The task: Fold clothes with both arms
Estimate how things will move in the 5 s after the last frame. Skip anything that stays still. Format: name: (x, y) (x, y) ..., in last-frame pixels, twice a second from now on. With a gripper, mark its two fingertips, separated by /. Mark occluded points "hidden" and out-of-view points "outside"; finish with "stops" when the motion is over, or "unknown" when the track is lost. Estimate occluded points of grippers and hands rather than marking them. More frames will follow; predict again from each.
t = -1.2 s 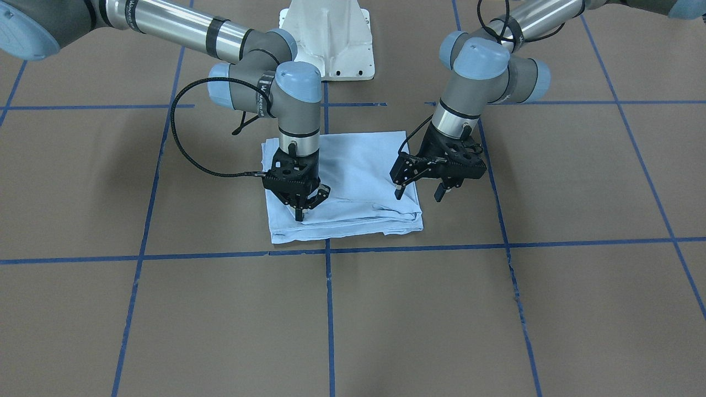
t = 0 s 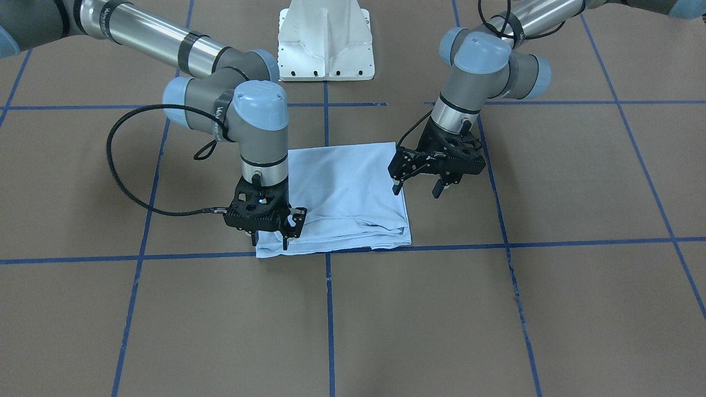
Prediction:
robot's left gripper: (433, 198)/(396, 194) (466, 174)/(425, 166) (602, 169)/(553, 156) outside/(691, 146) outside outside stops
robot's right gripper: (283, 249)/(259, 246) (215, 238)/(164, 239) (22, 201)/outside outside outside outside stops

